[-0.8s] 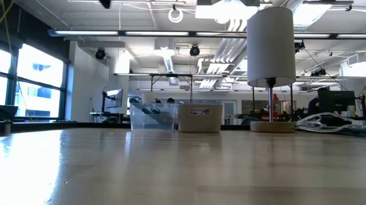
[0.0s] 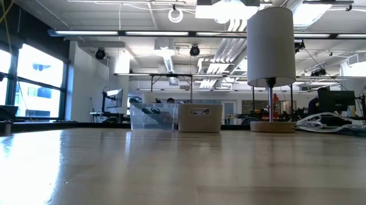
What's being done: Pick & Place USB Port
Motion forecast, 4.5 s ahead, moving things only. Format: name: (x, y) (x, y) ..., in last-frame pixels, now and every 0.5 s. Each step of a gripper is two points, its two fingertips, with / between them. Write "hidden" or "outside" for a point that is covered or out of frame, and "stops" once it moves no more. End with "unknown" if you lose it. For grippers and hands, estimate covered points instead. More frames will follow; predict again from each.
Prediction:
robot's left gripper: outside (90, 23)/(90, 23) (99, 47)/(99, 47) (101, 67)/(101, 67) (101, 67)/(101, 67) (100, 68)/(100, 68) (101, 80)/(101, 80) (102, 77)/(102, 77) (102, 76)/(102, 76) (101, 69)/(101, 69)
robot's right gripper: outside outside (196, 10)/(196, 10) (217, 51)/(217, 51) (254, 60)/(254, 60) (266, 73)/(266, 73) (268, 73)/(268, 73) (277, 51)/(277, 51) (286, 50)/(286, 50) (287, 51)/(287, 51)

